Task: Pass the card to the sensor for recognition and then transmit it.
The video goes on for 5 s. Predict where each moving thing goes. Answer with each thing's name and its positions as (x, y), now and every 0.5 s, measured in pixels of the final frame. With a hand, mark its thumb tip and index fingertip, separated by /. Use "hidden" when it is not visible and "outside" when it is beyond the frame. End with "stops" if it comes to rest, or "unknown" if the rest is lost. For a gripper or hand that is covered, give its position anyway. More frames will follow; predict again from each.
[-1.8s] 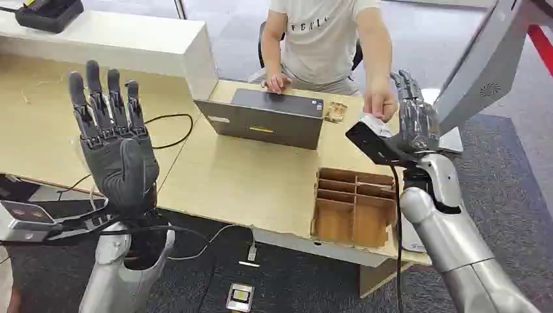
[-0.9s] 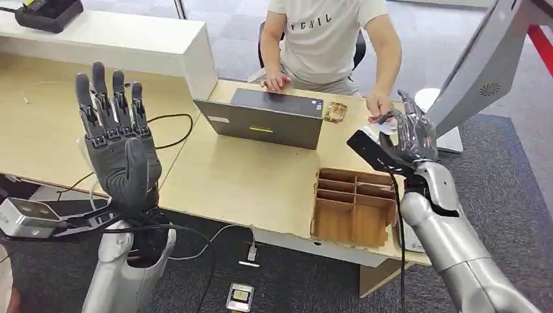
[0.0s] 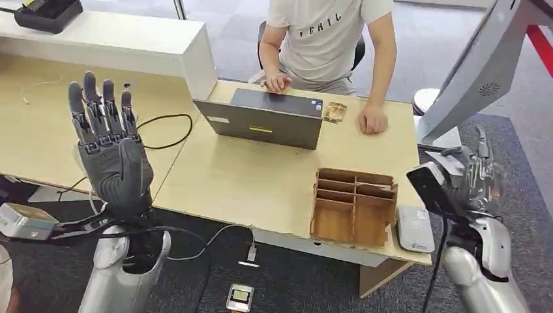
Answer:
white card: (446, 162) (441, 180) (435, 198) (430, 216) (425, 218) (420, 220) (417, 225) (414, 227) (425, 219) (437, 211) (456, 182)
left robot hand: (127, 142)/(74, 85) (107, 142)/(50, 85) (87, 141)/(25, 85) (67, 141)/(0, 85) (30, 158)/(0, 103) (0, 172)/(0, 117) (0, 176)/(0, 118) (0, 173)/(0, 112) (0, 174)/(0, 112) stops
right robot hand: (447, 168)/(443, 153) (442, 186)/(439, 170) (437, 203)/(434, 188) (432, 221)/(429, 205) (428, 223)/(425, 208) (424, 226)/(421, 213) (423, 233)/(421, 223) (419, 237)/(416, 227) (426, 226)/(427, 215) (432, 216)/(438, 203) (461, 188)/(459, 173)

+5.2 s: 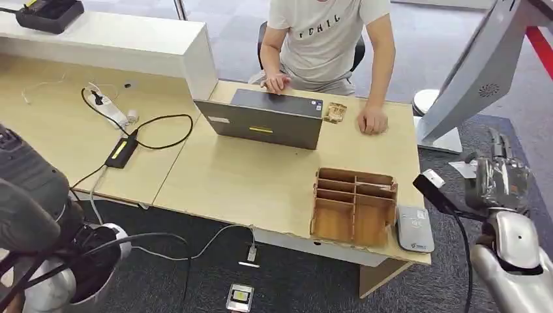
white card: (464, 169) (447, 105) (428, 95) (418, 92) (414, 94) (409, 95) (399, 90) (384, 100) (375, 119) stops
left robot hand: (0, 180)/(0, 108) (0, 169)/(0, 93) (0, 162)/(0, 87) (5, 153)/(0, 76) (12, 146)/(0, 68) (13, 140)/(0, 64) (19, 139)/(0, 65) (34, 145)/(0, 78) (22, 156)/(0, 95) (19, 157)/(0, 93) (17, 158)/(0, 92)
right robot hand: (468, 176)/(466, 161) (450, 112)/(447, 93) (432, 103)/(429, 85) (421, 100)/(419, 83) (418, 101)/(415, 85) (415, 104)/(414, 81) (410, 116)/(422, 67) (404, 154)/(420, 101) (367, 201)/(388, 138) (367, 209)/(381, 146) (367, 217)/(374, 154)
human hand on the right: (359, 119)/(362, 132) (360, 119)/(364, 132) (367, 81)/(376, 93) (378, 70)/(391, 86) (391, 77)/(400, 93) (397, 88)/(395, 96) (391, 88)/(381, 95) (383, 91)/(383, 100) (367, 115)/(372, 126) stops

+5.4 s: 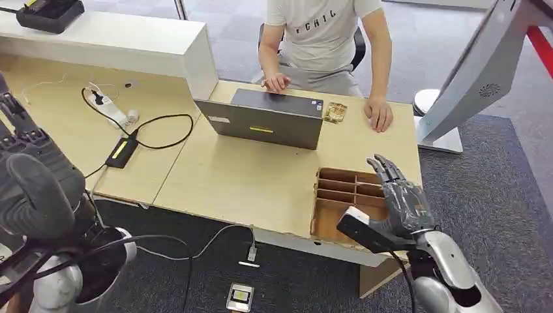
beige card: (375, 187) (375, 187) (375, 187) hidden hidden hidden hidden hidden (383, 176) (392, 157) (397, 121)
left robot hand: (15, 158)/(0, 91) (16, 156)/(0, 87) (16, 154)/(0, 83) (16, 155)/(0, 84) (16, 157)/(0, 84) (16, 157)/(0, 84) (13, 152)/(0, 82) (10, 150)/(0, 83) (11, 149)/(0, 83) (12, 146)/(0, 77) (10, 140)/(0, 69)
right robot hand: (367, 223)/(369, 160) (374, 213)/(376, 158) (380, 202)/(384, 156) (376, 198)/(379, 166) (372, 194)/(374, 175) (369, 191)/(370, 182) (367, 190)/(369, 182) (375, 183)/(374, 176) (390, 172)/(384, 166) (402, 150)/(394, 146) (408, 113)/(400, 110)

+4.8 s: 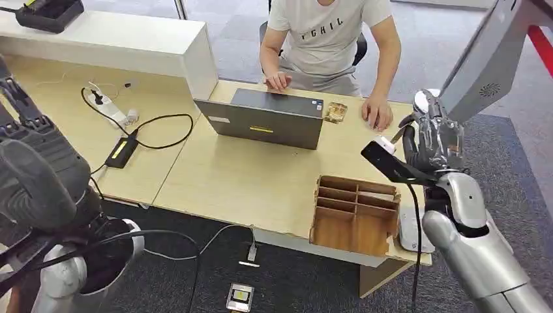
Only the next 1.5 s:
beige card: (398, 135) (396, 99) (386, 96) (376, 93)
left robot hand: (8, 144)/(0, 73) (12, 134)/(0, 63) (16, 133)/(0, 62) (21, 131)/(0, 61)
right robot hand: (409, 129)/(400, 125) (408, 90)/(399, 86) (397, 86)/(389, 82) (386, 82)/(379, 78)
human hand on the right: (364, 115)/(372, 128) (365, 98)/(375, 108) (368, 92)/(375, 104) (371, 86)/(374, 99)

